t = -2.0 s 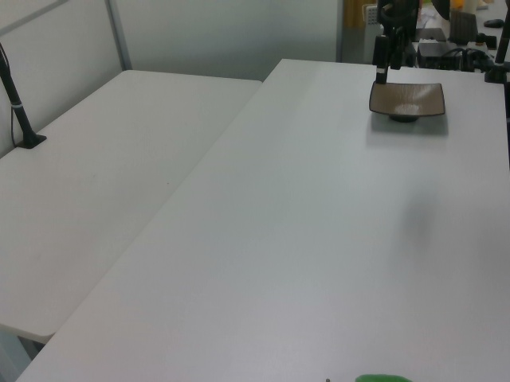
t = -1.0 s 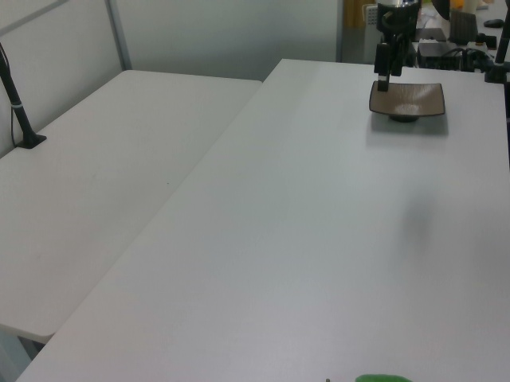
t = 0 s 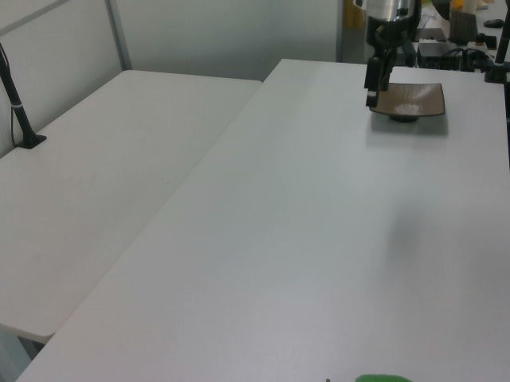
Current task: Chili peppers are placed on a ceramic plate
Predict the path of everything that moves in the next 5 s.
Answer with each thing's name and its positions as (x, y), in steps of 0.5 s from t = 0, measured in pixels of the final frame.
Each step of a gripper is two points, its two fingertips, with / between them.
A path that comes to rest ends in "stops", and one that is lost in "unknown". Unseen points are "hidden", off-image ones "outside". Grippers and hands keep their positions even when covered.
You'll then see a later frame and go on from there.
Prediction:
green chili pepper: (387, 380) (387, 380) (387, 380) (387, 380) (387, 380) (387, 380) (387, 380) (387, 380) (386, 380) (384, 380) (389, 345)
gripper: (383, 92)/(372, 107) (373, 124)/(363, 141) (367, 183)/(358, 204) (377, 227)/(373, 252) (388, 279)/(388, 309) (393, 329)/(393, 364) (399, 356)/outside (392, 370)/outside outside outside (379, 343)/(381, 361)

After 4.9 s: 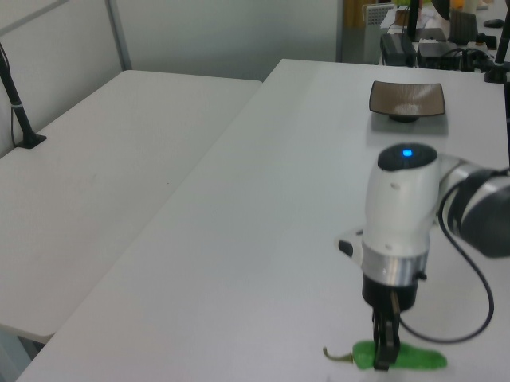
green chili pepper: (392, 356) (371, 268) (356, 206) (350, 154) (360, 117) (380, 91) (401, 76) (407, 77) (405, 94) (404, 99) (404, 103)
gripper: (379, 354)/(381, 371) (355, 264)/(359, 278) (338, 196)/(342, 207) (337, 154)/(341, 163) (349, 116)/(353, 125) (371, 91)/(374, 98) (397, 76)/(400, 83) (399, 78)/(400, 86) (398, 78)/(401, 91) (392, 76)/(391, 93) (394, 75)/(388, 87)

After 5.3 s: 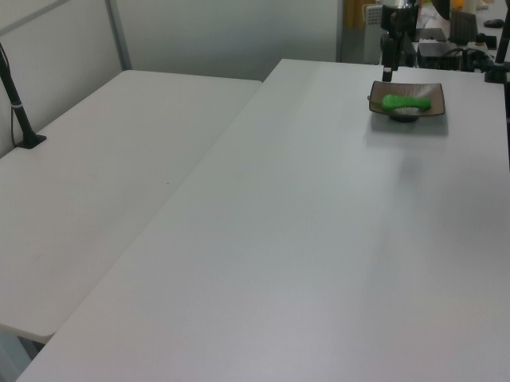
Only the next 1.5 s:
gripper: (393, 72)/(387, 83) (379, 79)/(369, 91) (377, 89)/(366, 106) (377, 93)/(367, 111)

